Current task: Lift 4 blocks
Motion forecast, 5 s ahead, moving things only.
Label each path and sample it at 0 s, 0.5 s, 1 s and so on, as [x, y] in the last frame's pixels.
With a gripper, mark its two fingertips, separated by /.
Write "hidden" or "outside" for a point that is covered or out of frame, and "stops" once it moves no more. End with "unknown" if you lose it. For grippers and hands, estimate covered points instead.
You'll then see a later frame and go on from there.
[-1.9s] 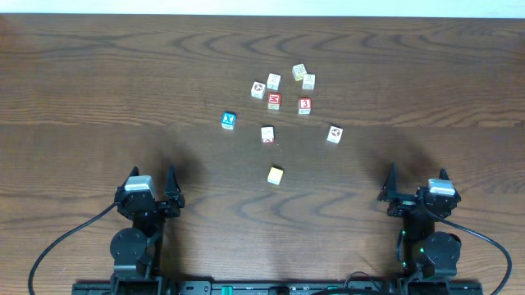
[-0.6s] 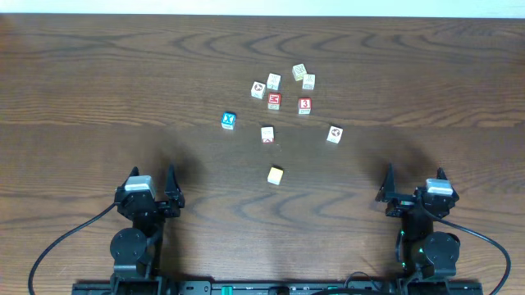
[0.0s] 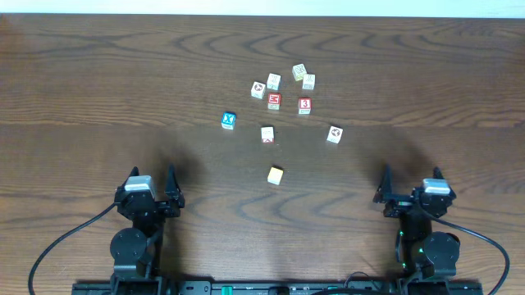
robot's right gripper: [386, 166]/[432, 169] [377, 167]/[422, 166] [372, 163]/[417, 159] [366, 133]/[408, 129] [351, 141]/[389, 134] [350, 125]/[386, 130] [319, 122]/[351, 130] [329, 124]/[357, 136] [330, 125]/[357, 137] [326, 131]/[348, 139] [329, 133]/[343, 136]

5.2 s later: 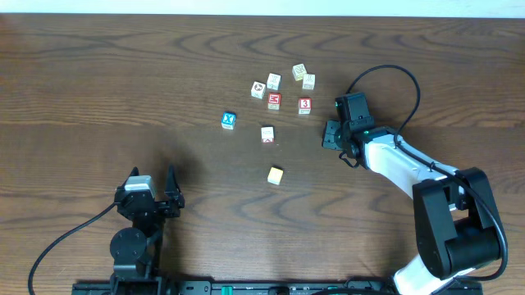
robot's right gripper: [330, 132]/[342, 135] [330, 134]/[338, 134] [338, 128]/[347, 128] [339, 160]/[349, 160] [317, 188]/[325, 188] [315, 190]/[323, 190] [313, 188]/[321, 189] [304, 192]/[324, 194] [303, 186]/[331, 183] [291, 172]/[325, 163] [275, 168]/[305, 160]

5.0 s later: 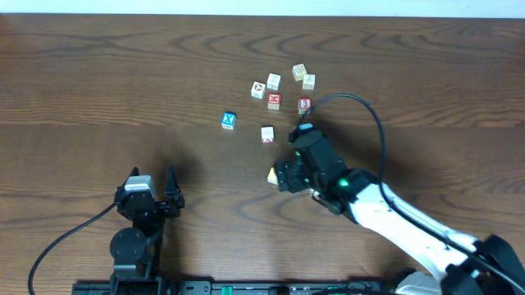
robot's right gripper: [275, 168]/[305, 160] [264, 167]/[289, 168] [269, 172]/[289, 176] [271, 169]/[280, 170] [277, 174]/[286, 175] [296, 180]/[305, 181] [300, 178]/[310, 179] [302, 180]/[312, 180] [301, 181]/[310, 181] [293, 178]/[303, 178] [296, 177]/[306, 177]

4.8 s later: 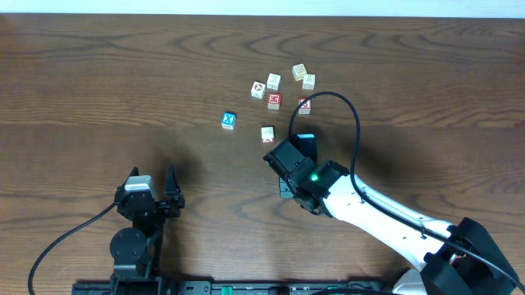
robot's right gripper: [295, 177]/[304, 177] [297, 179]/[306, 179] [298, 183]/[307, 182] [295, 182]/[309, 182] [288, 177]/[308, 176] [280, 139]/[308, 138] [267, 122]/[295, 121] [253, 128]/[275, 126] [257, 133]/[275, 130] [260, 131]/[276, 129] [262, 135]/[276, 133]

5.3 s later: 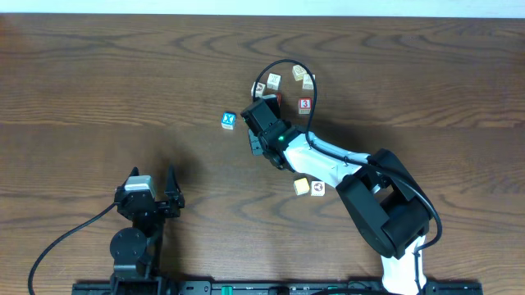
robot's right gripper: [260, 133]/[275, 130] [261, 130]/[271, 128] [275, 129]/[284, 127] [340, 129]/[347, 129] [343, 166]/[352, 166] [331, 183]/[339, 184] [328, 182]/[337, 182] [326, 184]/[341, 185] [324, 181]/[345, 184] [318, 163]/[345, 165] [306, 114]/[336, 116]

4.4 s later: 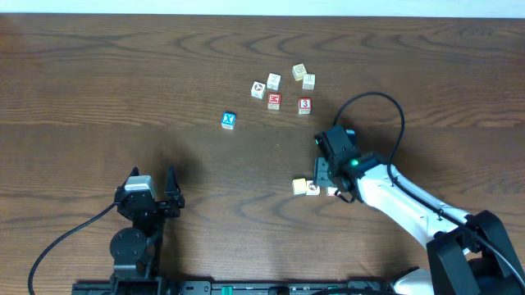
robot's right gripper: [321, 171]/[346, 174] [309, 123]/[338, 125] [302, 108]/[330, 110] [296, 112]/[322, 114] [294, 112]/[318, 113] [298, 104]/[316, 104] [304, 103]/[313, 103] [304, 104]/[313, 104] [319, 110]/[328, 110] [347, 124]/[357, 124] [361, 158]/[372, 159]

